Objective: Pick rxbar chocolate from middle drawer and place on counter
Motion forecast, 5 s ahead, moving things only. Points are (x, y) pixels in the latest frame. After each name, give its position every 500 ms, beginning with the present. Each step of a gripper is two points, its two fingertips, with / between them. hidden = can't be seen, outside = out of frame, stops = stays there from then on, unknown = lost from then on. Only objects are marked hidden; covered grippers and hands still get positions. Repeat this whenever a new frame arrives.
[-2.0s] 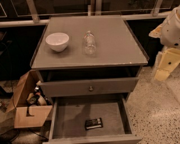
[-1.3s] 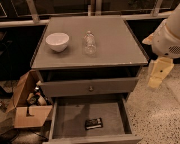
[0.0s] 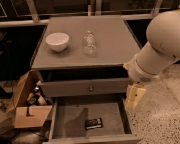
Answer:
yellow robot gripper: (128, 111)/(123, 66) (122, 116)/(118, 73) (117, 122)/(114, 80) (109, 129)/(107, 90) (106, 132)/(104, 95) (104, 132)/(103, 96) (102, 131)/(102, 98) (101, 132)/(101, 100) (100, 132)/(100, 101) (100, 132)/(100, 101) (99, 132)/(100, 103)

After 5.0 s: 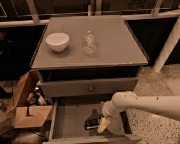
black rxbar chocolate bar: (94, 124) (94, 124) (94, 124) (94, 124) (94, 124) (94, 124) (94, 124) (94, 124) (95, 122) (95, 119) (96, 116)
yellow robot gripper: (99, 132)/(100, 103) (98, 132)/(101, 104) (98, 133)/(101, 105) (96, 133)/(99, 106) (96, 133)/(99, 107) (95, 134)/(99, 108) (95, 134)/(98, 109) (94, 130)/(98, 109) (94, 127)/(98, 109) (94, 123)/(97, 110) (94, 119)/(96, 111)

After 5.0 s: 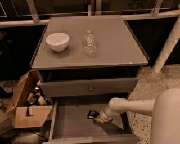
black rxbar chocolate bar: (96, 116) (96, 116) (97, 114) (98, 112) (98, 111) (105, 111) (107, 111) (112, 105) (116, 102) (119, 99) (124, 94)
yellow robot gripper: (94, 119)/(96, 111) (94, 120)/(96, 111) (95, 118)/(98, 108) (96, 115)/(100, 105) (96, 114)/(100, 104) (103, 115)/(107, 104) (105, 115)/(109, 104) (109, 109)/(113, 100) (113, 106)/(117, 96) (116, 103)/(119, 93) (121, 97)/(125, 88)

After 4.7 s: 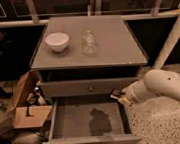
black rxbar chocolate bar: (121, 97) (126, 92) (130, 87) (134, 81) (137, 73) (139, 66) (141, 59) (142, 54) (138, 50) (132, 48) (126, 50)
yellow robot gripper: (118, 100)/(122, 91) (123, 96)/(127, 86) (127, 91)/(131, 81) (130, 85)/(135, 74) (132, 77)/(139, 66) (135, 70)/(142, 59) (138, 63)/(144, 53) (139, 58)/(146, 47) (134, 54)/(141, 44) (128, 51)/(134, 42) (122, 53)/(128, 44)

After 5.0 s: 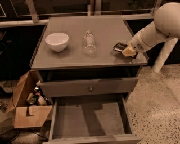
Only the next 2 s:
black rxbar chocolate bar: (126, 50) (121, 52) (119, 53) stops
yellow robot gripper: (122, 53)/(128, 44) (117, 55)/(123, 46) (116, 56)/(121, 47) (115, 56)/(121, 47) (115, 57)/(120, 48)

